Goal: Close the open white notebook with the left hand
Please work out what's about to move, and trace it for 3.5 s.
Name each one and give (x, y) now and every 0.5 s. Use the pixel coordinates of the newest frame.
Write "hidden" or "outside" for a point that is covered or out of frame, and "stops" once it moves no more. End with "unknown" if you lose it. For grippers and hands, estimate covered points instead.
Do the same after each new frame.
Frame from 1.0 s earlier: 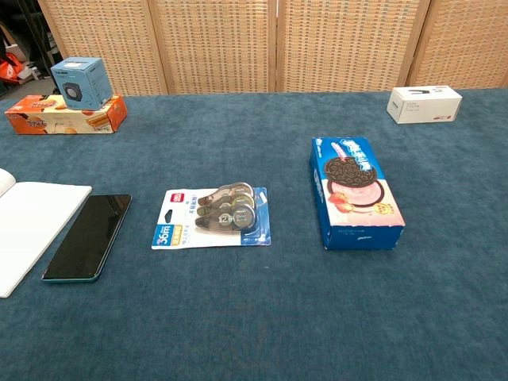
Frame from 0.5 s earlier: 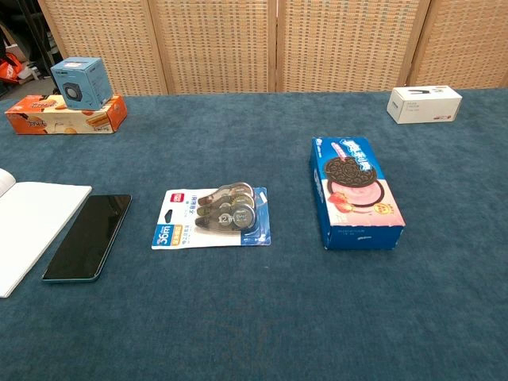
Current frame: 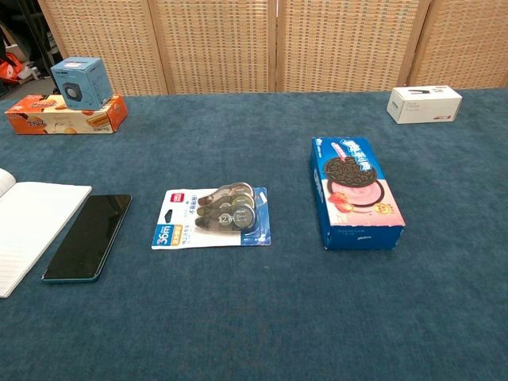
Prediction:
white lined notebook: (25, 222) (25, 222) (25, 222) (25, 222) (26, 222) (26, 220) (32, 202) (37, 210)
black smartphone: (89, 237) (89, 237) (89, 237) (89, 237) (89, 237) (89, 237) (89, 237) (107, 235)

